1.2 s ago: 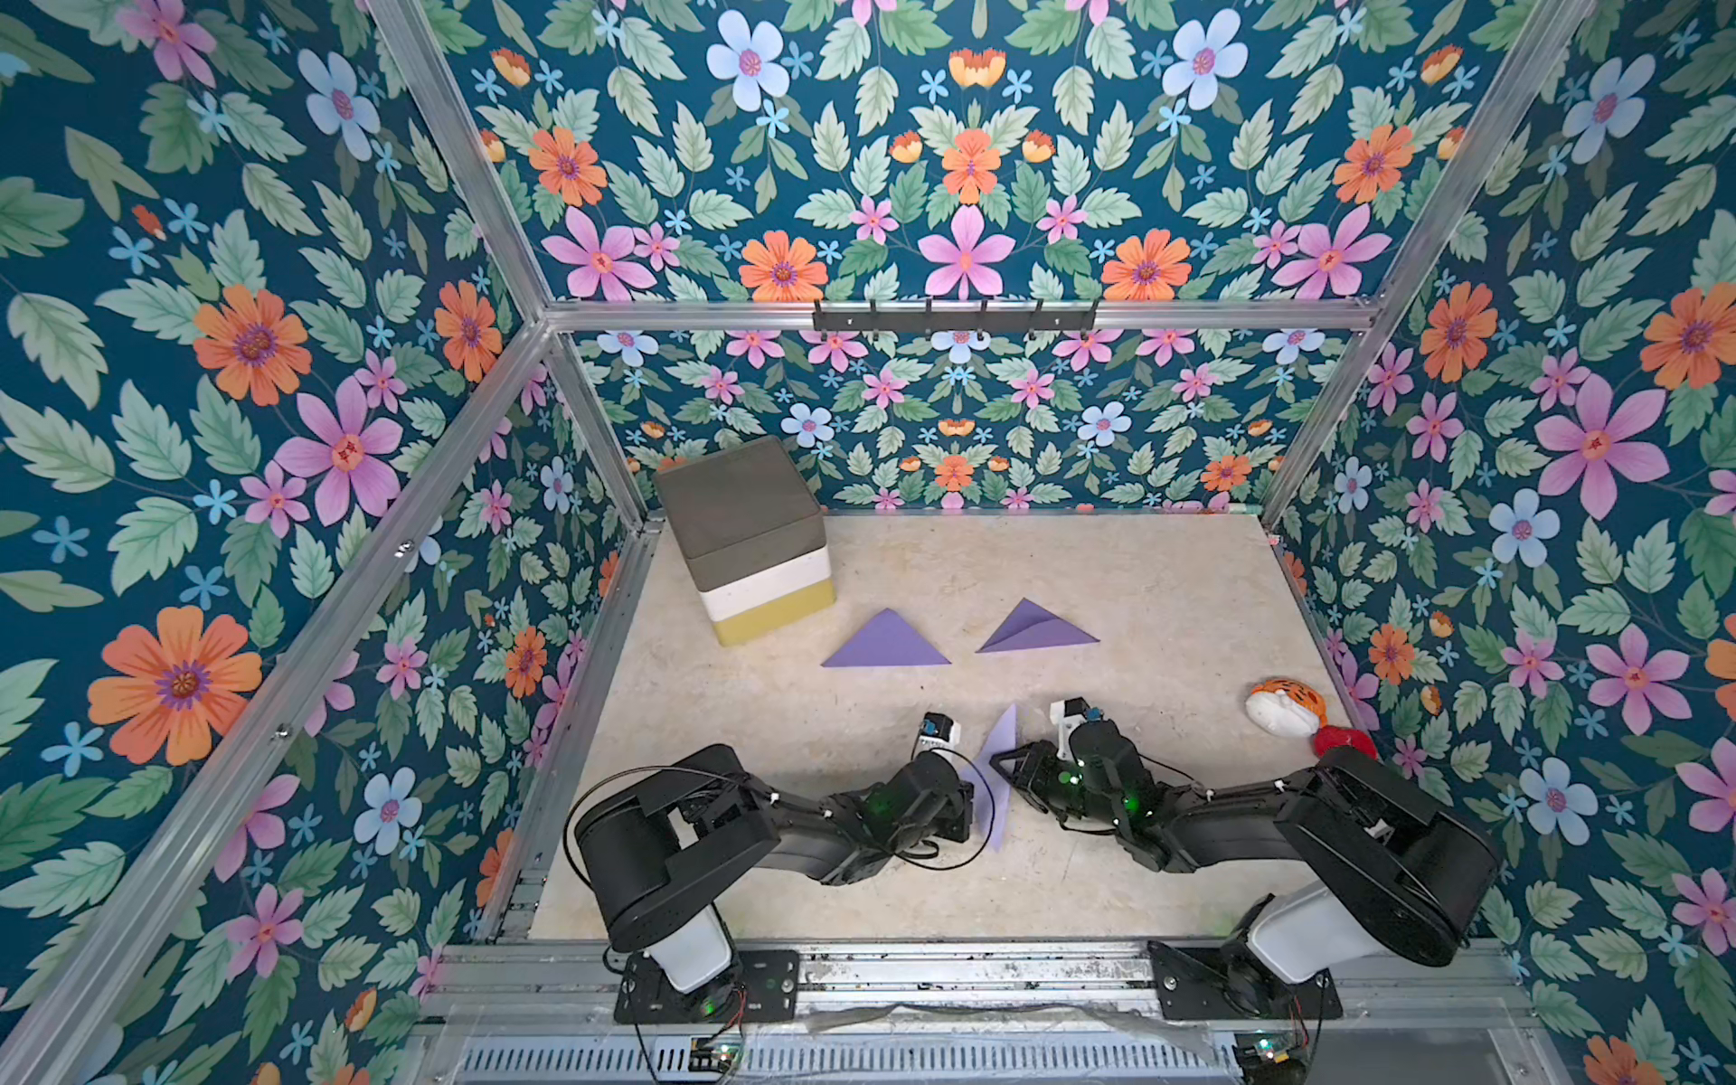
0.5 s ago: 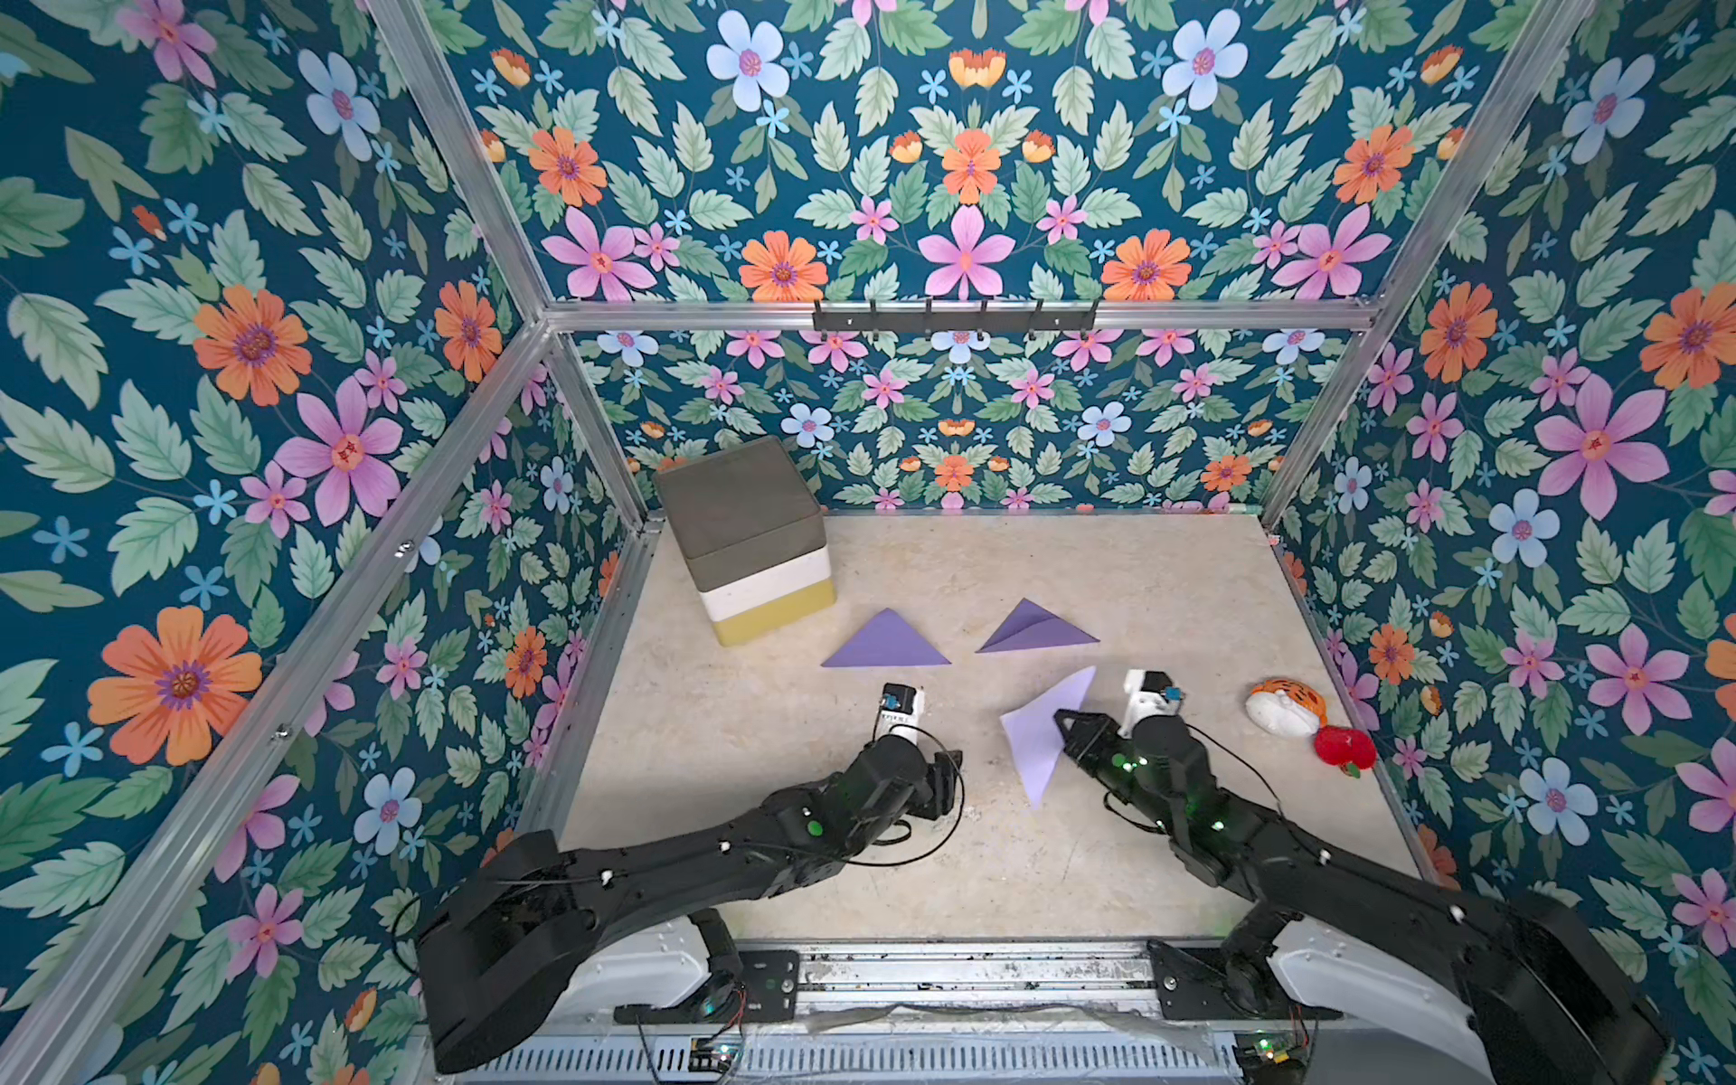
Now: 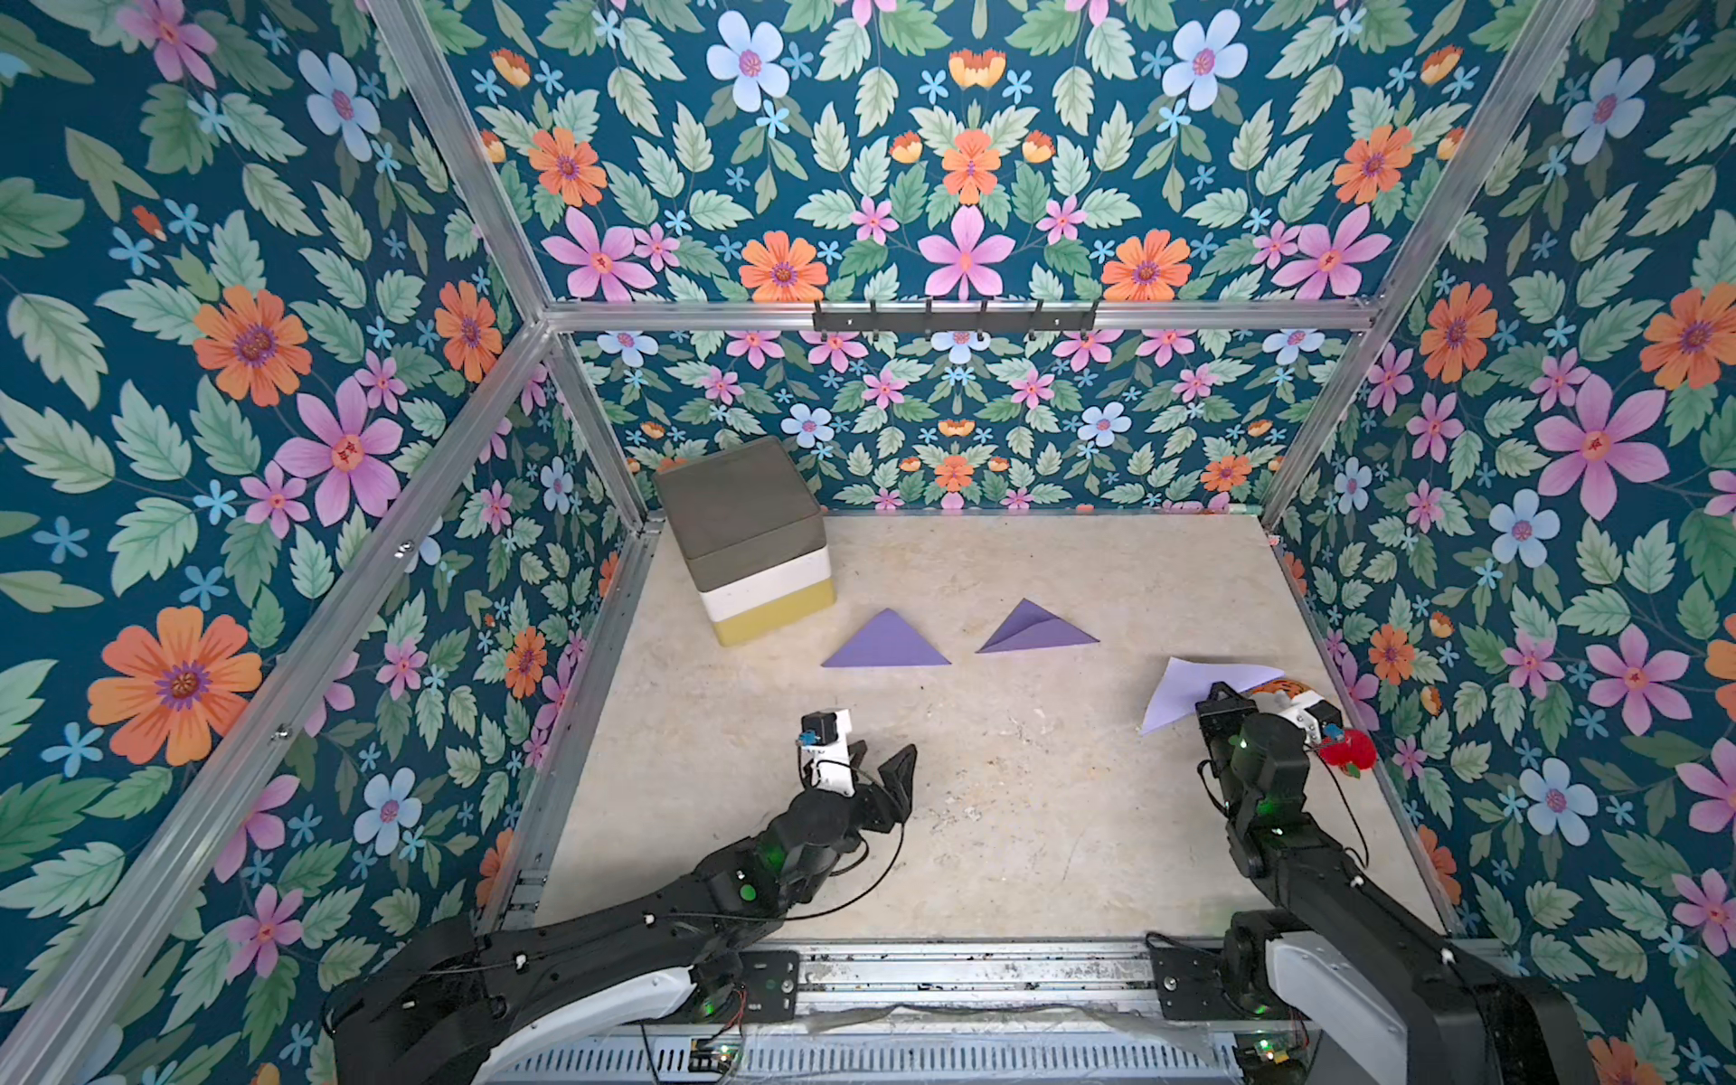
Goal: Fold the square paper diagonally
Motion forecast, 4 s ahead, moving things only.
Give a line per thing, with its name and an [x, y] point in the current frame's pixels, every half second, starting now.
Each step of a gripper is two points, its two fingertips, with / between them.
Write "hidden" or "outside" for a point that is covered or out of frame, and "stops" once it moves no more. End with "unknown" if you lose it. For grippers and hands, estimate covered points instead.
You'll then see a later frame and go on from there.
light lavender folded paper: [1199, 689] [1186, 646] [1172, 638] [1175, 653] stops
left gripper: [860, 743]/[911, 743] [847, 738]/[902, 734] [832, 739]/[893, 732] [790, 749]/[870, 721] [734, 728]/[826, 683] [687, 678]/[774, 636] [658, 670]/[750, 653] [662, 669]/[745, 654] [672, 664]/[747, 649]
right gripper: [1210, 686]/[1221, 684] [1189, 645]/[1200, 641] [1169, 634]/[1181, 630] [1165, 634]/[1188, 629] [1171, 605]/[1221, 610] [1190, 566]/[1271, 590] [1226, 641]/[1303, 660] [1220, 658]/[1289, 672] [1203, 652]/[1272, 659]

